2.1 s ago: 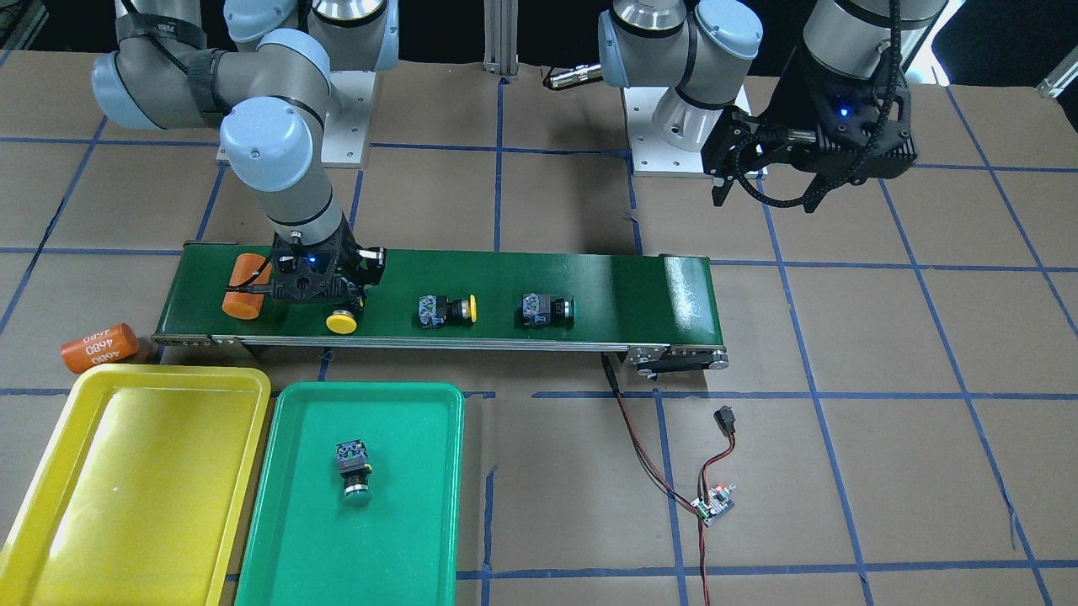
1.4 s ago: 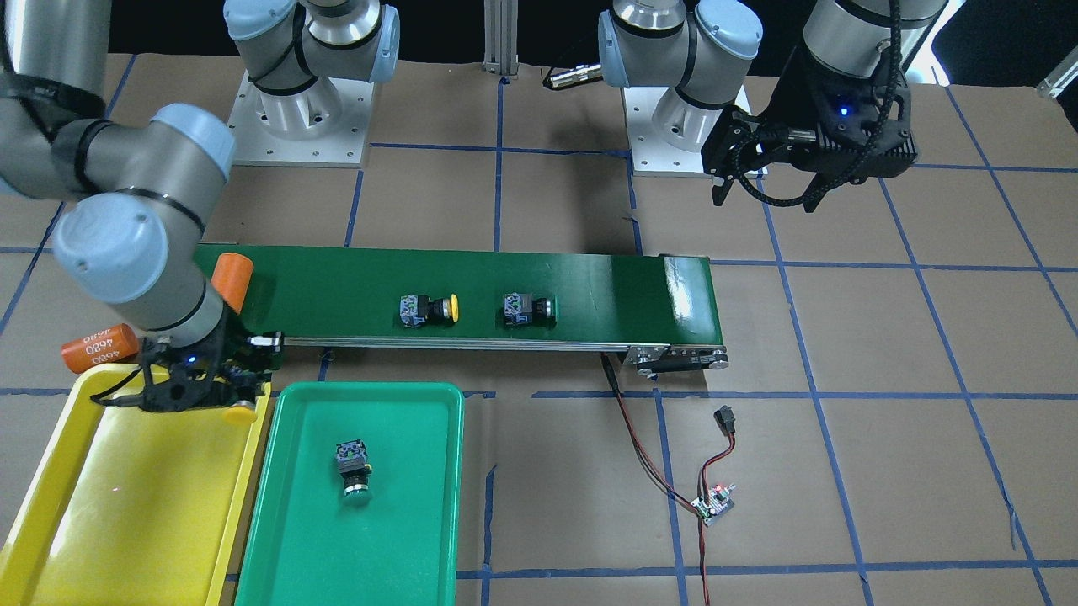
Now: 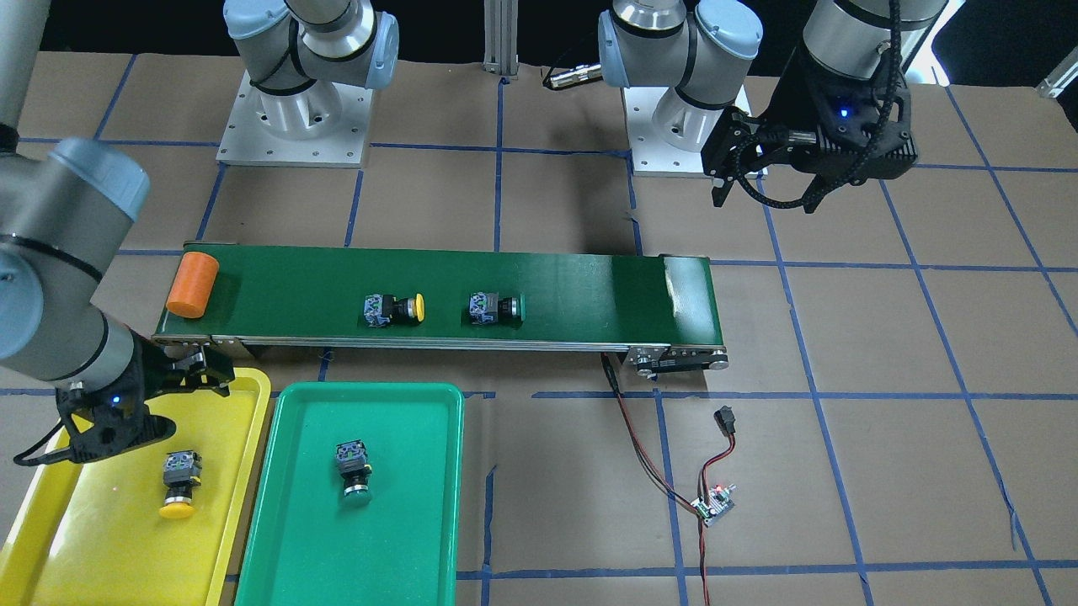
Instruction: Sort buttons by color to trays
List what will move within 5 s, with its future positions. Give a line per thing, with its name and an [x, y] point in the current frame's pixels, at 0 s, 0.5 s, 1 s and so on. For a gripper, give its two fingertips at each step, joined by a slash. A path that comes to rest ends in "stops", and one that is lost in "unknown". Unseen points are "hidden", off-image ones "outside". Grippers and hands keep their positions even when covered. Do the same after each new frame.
yellow push button: [394, 310] [380, 310] [368, 309] [356, 308] [344, 308] [333, 308] [322, 308] [298, 335] [268, 374] [239, 404] [209, 403]
green push button: [495, 308] [481, 308] [470, 308] [458, 308] [446, 308] [434, 307] [421, 307] [410, 306] [398, 306] [386, 306] [373, 306]
plain orange cylinder: [192, 284] [181, 291] [190, 290] [201, 288] [219, 288] [239, 289] [260, 289] [259, 288] [249, 286] [238, 284] [225, 284]
robot's right gripper: [228, 390]/[155, 414] [288, 292]/[223, 318] [306, 265]/[249, 299] [296, 256]/[264, 310] [302, 271]/[284, 328] [320, 290]/[306, 343] [316, 297]/[308, 339] [302, 307]/[297, 333] [279, 341]/[272, 369] [214, 417]/[204, 449] [142, 430]/[131, 463]

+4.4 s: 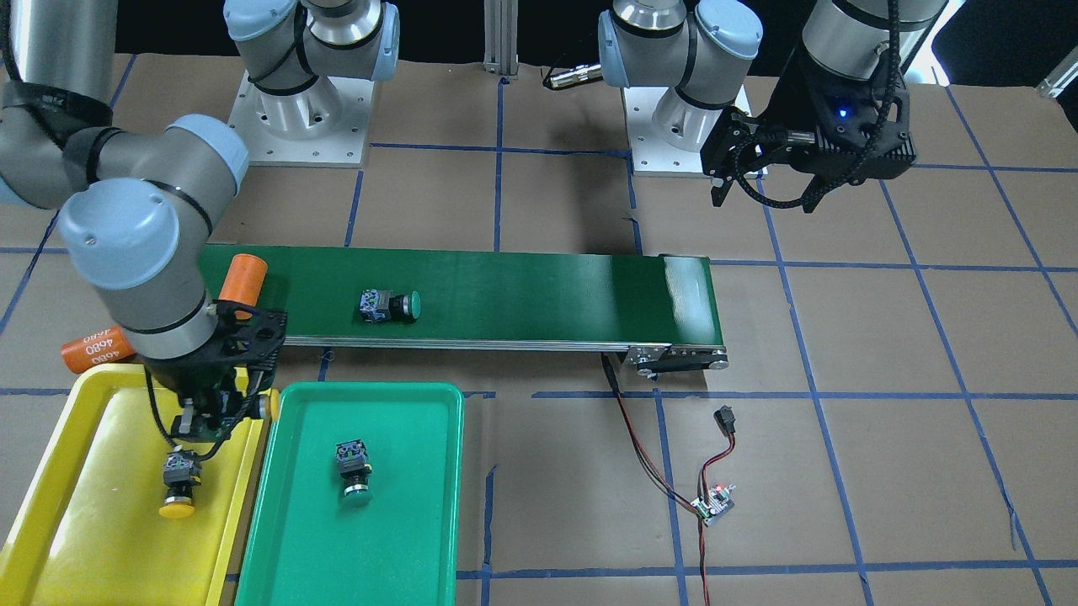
yellow push button: [246, 404] [216, 403] [186, 403] [171, 403] stops
green push button: [389, 306] [376, 306] [363, 305] [352, 305] [344, 305] [332, 305] [322, 305] [322, 324] [329, 408] [307, 453] [288, 492]
plain orange cylinder: [241, 284] [228, 284] [215, 284] [203, 285] [193, 286] [181, 285] [156, 291] [121, 301] [87, 310] [72, 315] [60, 320]
robot's right gripper: [237, 401]/[229, 432] [148, 432]/[138, 464] [153, 408]/[137, 461] [219, 353]/[203, 409] [283, 291]/[273, 342] [304, 275]/[292, 322] [304, 290]/[299, 313] [305, 304]/[299, 327] [311, 391]/[305, 420] [317, 418]/[305, 466] [342, 373]/[321, 443]

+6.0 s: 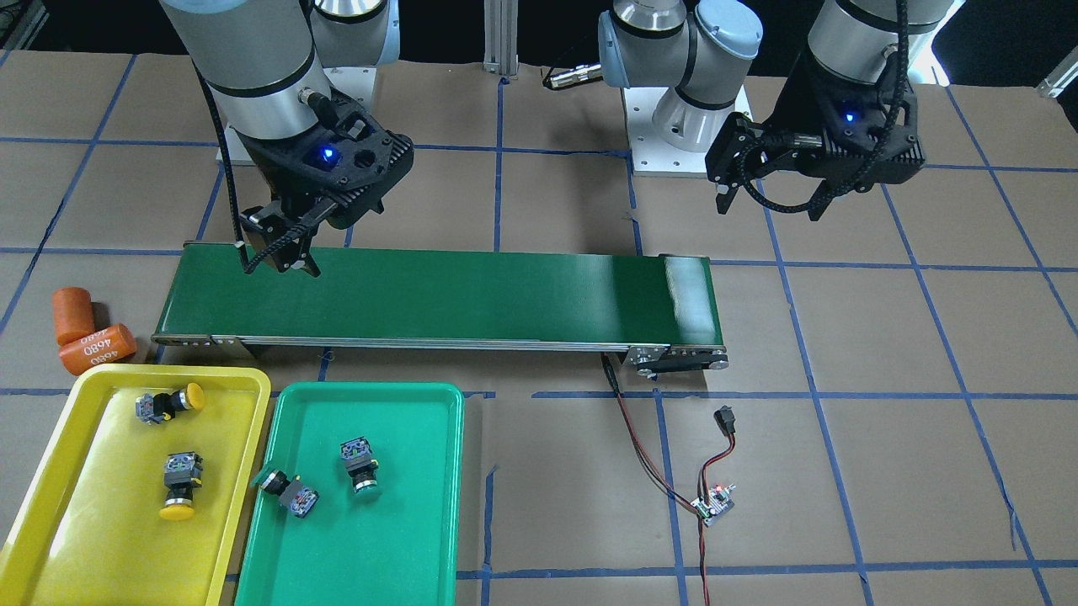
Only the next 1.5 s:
robot's right gripper: [375, 212]/[316, 269] [372, 218]/[296, 260] [376, 226]/[289, 243] [377, 224]/[289, 227]

